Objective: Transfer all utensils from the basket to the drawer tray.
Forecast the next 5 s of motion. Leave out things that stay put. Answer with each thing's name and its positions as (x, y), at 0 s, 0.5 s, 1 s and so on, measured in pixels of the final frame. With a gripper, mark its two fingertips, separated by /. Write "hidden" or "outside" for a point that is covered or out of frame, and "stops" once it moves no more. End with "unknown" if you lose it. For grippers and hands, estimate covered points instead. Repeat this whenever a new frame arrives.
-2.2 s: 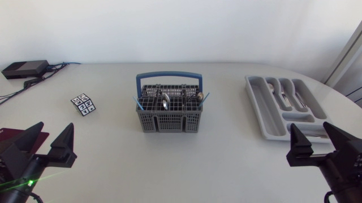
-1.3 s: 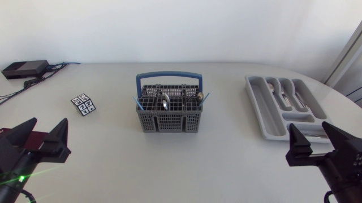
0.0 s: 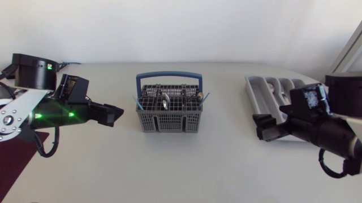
light blue chopstick: (144, 111) (144, 111) (144, 111) (143, 109) (136, 90) (144, 87) (163, 103) (176, 116) (178, 117) (179, 118) (188, 122)
robot's left gripper: (103, 106)/(125, 112) (125, 101)/(142, 107) (134, 98)/(144, 102) (141, 99)/(142, 100) (137, 79)/(137, 79) (129, 49)/(130, 49) (163, 85)/(163, 85) (176, 95)/(177, 95) (179, 96)/(179, 96) (179, 97)/(179, 97) (164, 69)/(175, 68)
robot's right gripper: (251, 118)/(280, 110) (225, 134)/(245, 120) (223, 134)/(242, 119) (223, 133)/(242, 119) (224, 135)/(242, 118) (225, 138)/(244, 118) (200, 138)/(216, 113) (179, 146)/(192, 124) (179, 139)/(184, 131) (181, 137)/(181, 136) (185, 142)/(185, 142)

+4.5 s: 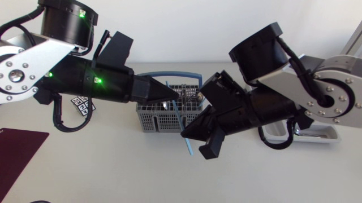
light blue chopstick: (179, 118) (188, 122) (242, 101) (278, 99) (276, 105) (269, 115) (267, 120) stops
light blue chopstick: (199, 107) (199, 107) (199, 107) (199, 107) (199, 107) hidden hidden hidden hidden hidden (204, 76)
robot's left gripper: (179, 97)/(179, 97) (164, 69)/(175, 68) (151, 53)/(167, 57) (183, 90)/(199, 104) (194, 94)/(208, 109) (204, 89)/(217, 104) (205, 95)/(215, 106) (208, 97)/(212, 100) (209, 96)/(209, 96) (206, 82)/(207, 82) (207, 46)/(207, 46)
robot's right gripper: (181, 137)/(181, 136) (185, 142)/(185, 142) (239, 114)/(239, 114) (278, 112)/(278, 112) (275, 114)/(276, 114) (264, 115)/(275, 114) (261, 117)/(276, 115) (259, 119)/(274, 117) (257, 119)/(273, 116) (255, 119)/(270, 116) (249, 108)/(264, 102)

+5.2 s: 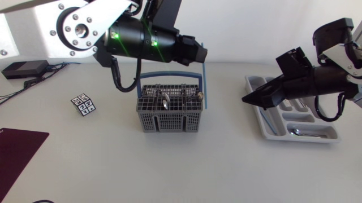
light blue chopstick: (204, 76) (211, 93) (213, 99) (214, 100) (238, 102) (261, 104) (274, 109) (269, 117) stops
robot's left gripper: (207, 54)/(207, 54) (214, 68)/(214, 68) (215, 76)/(215, 76) (215, 76)/(216, 76) (195, 52)/(210, 51) (175, 51)/(193, 59) (183, 72)/(199, 85) (186, 85)/(199, 99) (186, 94)/(196, 106) (190, 92)/(198, 101) (194, 93)/(196, 95)
robot's right gripper: (240, 101)/(255, 93) (212, 111)/(224, 99) (210, 112)/(215, 106) (211, 112)/(212, 112) (223, 117)/(224, 117) (266, 113)/(266, 113) (273, 114)/(274, 114) (267, 118)/(278, 117) (265, 118)/(281, 117) stops

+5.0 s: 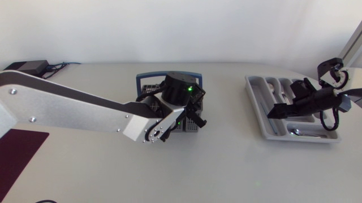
shiny metal teaspoon: hidden hidden hidden hidden hidden (208, 99) (215, 107) (215, 108) (216, 111) (253, 120) (292, 124)
robot's left gripper: (194, 93)/(196, 95) (194, 91)/(195, 91) (195, 77)/(195, 78) (193, 67)/(193, 67) (194, 62)/(194, 62) (207, 77)/(207, 77) (211, 84)/(211, 84) (210, 83)/(210, 83) (204, 74)/(214, 78) (178, 61)/(191, 67) (156, 64)/(169, 71)
robot's right gripper: (266, 118)/(283, 117) (266, 119)/(283, 118) (266, 121)/(283, 119) (264, 119)/(281, 116) (248, 107)/(265, 95) (222, 113)/(237, 99) (206, 114)/(219, 103) (209, 110)/(212, 107) (211, 117)/(211, 117) (244, 123)/(244, 123) (287, 127)/(287, 126)

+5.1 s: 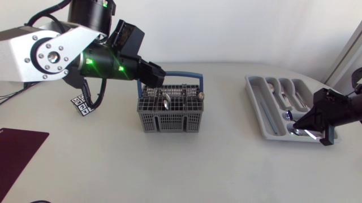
shiny metal teaspoon: (300, 125) (313, 127) (310, 131) stops
small round metal spoon: (167, 109) (167, 109) (167, 109) hidden (167, 109) (167, 109) (167, 109) (168, 104) (169, 99) (171, 90) (185, 91)
robot's left gripper: (154, 68)/(167, 74) (152, 74)/(164, 83) (154, 83)/(165, 95) (158, 100)/(169, 111) (155, 96)/(168, 100) (159, 103)/(171, 106) (162, 104)/(169, 105) (169, 103)/(170, 103) (170, 94)/(170, 94) (172, 82)/(173, 82) (184, 75)/(185, 74)
robot's right gripper: (292, 128)/(292, 128) (308, 130)/(308, 130) (309, 134)/(309, 131) (306, 135)/(309, 122) (293, 122)/(301, 111) (269, 122)/(279, 110) (261, 129)/(270, 116) (258, 134)/(267, 121) (256, 135)/(265, 122) (256, 134)/(264, 121) (247, 130)/(256, 114)

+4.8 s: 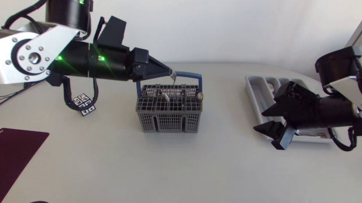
small round metal spoon: (174, 81) (203, 108) (209, 122) (214, 134) (215, 133) (214, 132) (214, 135) (222, 128) hidden hidden (309, 133)
robot's left gripper: (173, 72)/(174, 72) (203, 99)/(203, 99) (215, 125)/(215, 125) (217, 133)/(217, 133) (216, 131)/(216, 132) (216, 131)/(216, 131) (216, 131)/(216, 132) (201, 92)/(217, 106) (180, 91)/(198, 105) (175, 96)/(193, 109) (174, 96)/(192, 110)
robot's right gripper: (253, 131)/(262, 116) (237, 134)/(244, 114) (219, 155)/(221, 127) (210, 152)/(211, 134) (210, 150)/(210, 138) (209, 145)/(209, 139) (208, 143)/(208, 143) (212, 141)/(212, 141) (267, 114)/(267, 114) (306, 122)/(306, 122) (311, 133)/(313, 131)

